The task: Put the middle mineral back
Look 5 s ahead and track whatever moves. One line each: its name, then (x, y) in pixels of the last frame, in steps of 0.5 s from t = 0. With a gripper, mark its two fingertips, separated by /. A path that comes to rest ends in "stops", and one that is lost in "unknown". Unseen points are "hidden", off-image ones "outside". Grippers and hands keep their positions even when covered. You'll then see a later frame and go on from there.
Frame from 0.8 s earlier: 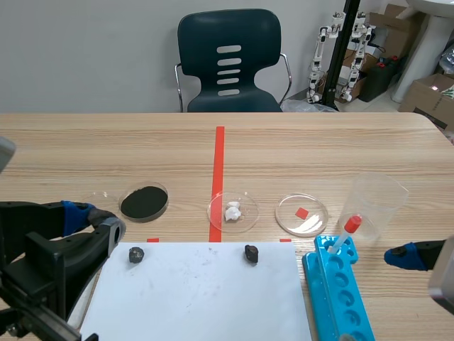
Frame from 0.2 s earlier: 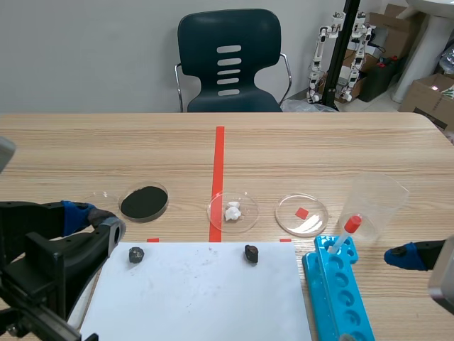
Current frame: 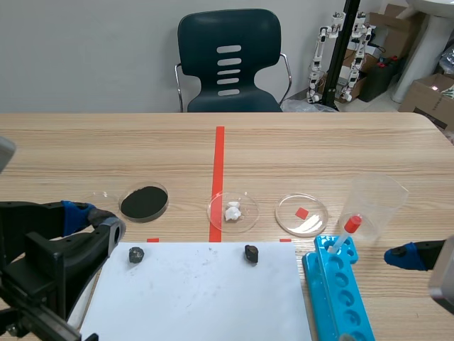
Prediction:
dark brown mineral rock: (103, 220) (114, 221) (162, 240) hidden hidden hidden hidden (188, 260) (188, 260) hidden hidden
robot's left gripper: (93, 216)/(109, 224) (98, 221)/(114, 229) (160, 236)/(174, 244) (173, 240)/(185, 245) (187, 245)/(199, 248) (188, 246)/(200, 248) (182, 254)/(194, 256) (174, 250)/(204, 254) (156, 239)/(211, 246) (134, 241)/(192, 249) (121, 240)/(183, 248)

